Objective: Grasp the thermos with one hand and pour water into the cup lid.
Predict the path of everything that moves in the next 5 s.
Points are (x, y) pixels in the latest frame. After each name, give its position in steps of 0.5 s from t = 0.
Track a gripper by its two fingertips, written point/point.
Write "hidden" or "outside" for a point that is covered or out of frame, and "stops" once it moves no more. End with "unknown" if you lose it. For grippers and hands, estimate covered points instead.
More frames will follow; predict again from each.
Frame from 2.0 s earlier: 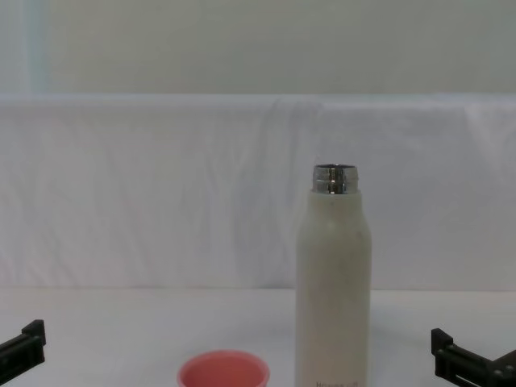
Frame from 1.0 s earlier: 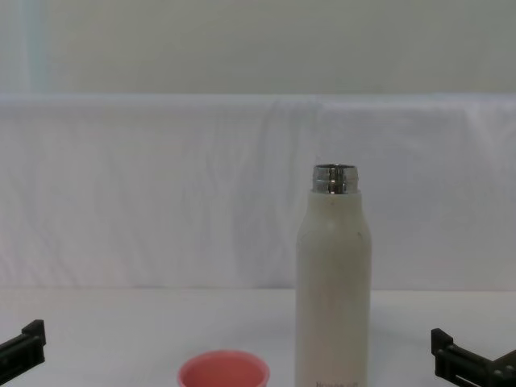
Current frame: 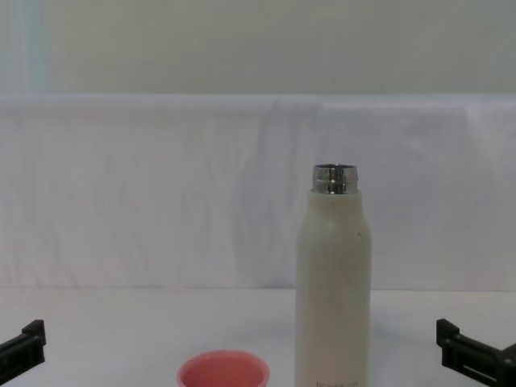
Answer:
robot's right gripper: (439, 319)/outside (419, 286)/(495, 274) (385, 281)/(455, 270) (362, 288)/(430, 276) (345, 289)/(412, 277) (336, 285)/(402, 272) (324, 282)/(390, 270) (311, 281)/(376, 269) (310, 278)/(375, 267) (308, 274)/(372, 265) (302, 274)/(365, 265)

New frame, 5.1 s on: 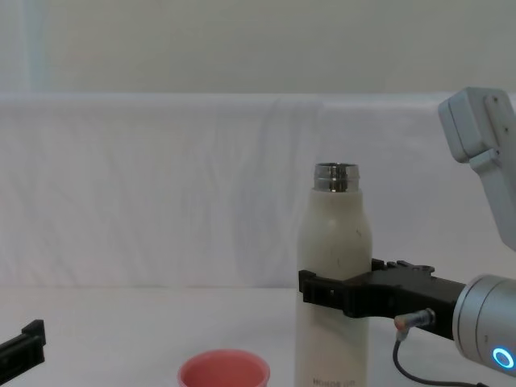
white thermos: (333, 293) (331, 292) (331, 291) (331, 291) (331, 291) (331, 291) (335, 291) (354, 273) (365, 270) (372, 280) (376, 294)
robot's right gripper: (301, 274)/(364, 265) (297, 272)/(359, 263) (292, 270)/(354, 261) (290, 269)/(352, 260) (291, 268)/(351, 260) (292, 269)/(351, 261) (296, 268)/(356, 259) (312, 249)/(374, 233) (325, 255)/(385, 223) (327, 276)/(381, 224) (329, 304)/(372, 236)

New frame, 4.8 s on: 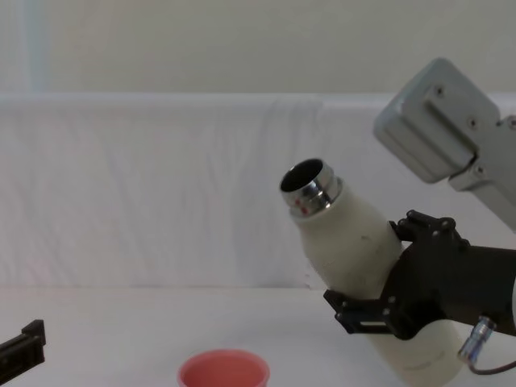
white thermos: (376, 286) (376, 305) (375, 320) (375, 326) (372, 327) (369, 327) (364, 327) (360, 323) (360, 322) (359, 320) (358, 317)
robot's right gripper: (326, 292)/(375, 230) (332, 321)/(368, 246) (335, 349)/(360, 268) (340, 357)/(359, 273) (339, 360)/(353, 275) (339, 364)/(348, 279) (335, 365)/(341, 281) (331, 358)/(334, 275) (333, 357)/(334, 275) (334, 354)/(333, 272) (333, 350)/(331, 268)

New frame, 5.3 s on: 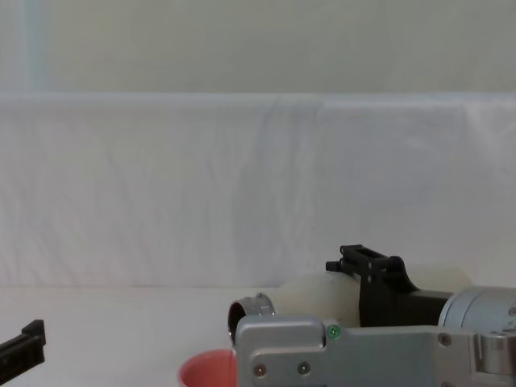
white thermos: (356, 315) (356, 316) (355, 316) (355, 316) (355, 316) (358, 310) (364, 299) (379, 281) (392, 262) (393, 249) (379, 254)
robot's right gripper: (332, 349)/(329, 267) (331, 350)/(328, 268) (331, 349)/(328, 267) (331, 349)/(328, 267) (331, 349)/(328, 268) (332, 350)/(330, 269) (334, 332)/(343, 250) (341, 305)/(369, 228) (361, 264)/(413, 208) (346, 244)/(407, 209) (336, 237)/(399, 220)

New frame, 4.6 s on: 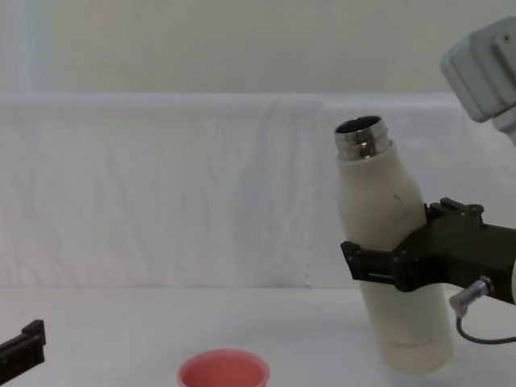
white thermos: (391, 249) (377, 255) (356, 263) (345, 267) (335, 270) (334, 275) (335, 279) (333, 284) (331, 286) stops
robot's right gripper: (344, 243)/(406, 211) (333, 237)/(395, 221) (316, 240)/(377, 232) (304, 243)/(364, 237) (296, 247)/(356, 241) (296, 252)/(355, 246) (296, 255)/(355, 249) (295, 260)/(354, 254) (293, 263)/(351, 257) stops

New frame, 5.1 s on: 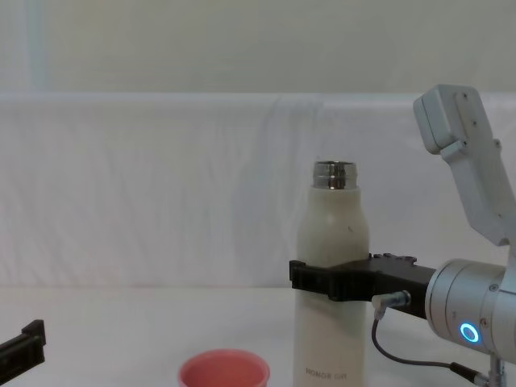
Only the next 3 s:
robot's right gripper: (292, 263)/(353, 257) (297, 264)/(358, 258) (306, 268)/(368, 260) (308, 268)/(371, 259) (321, 272)/(386, 262) (327, 293)/(393, 277) (309, 337)/(374, 316)

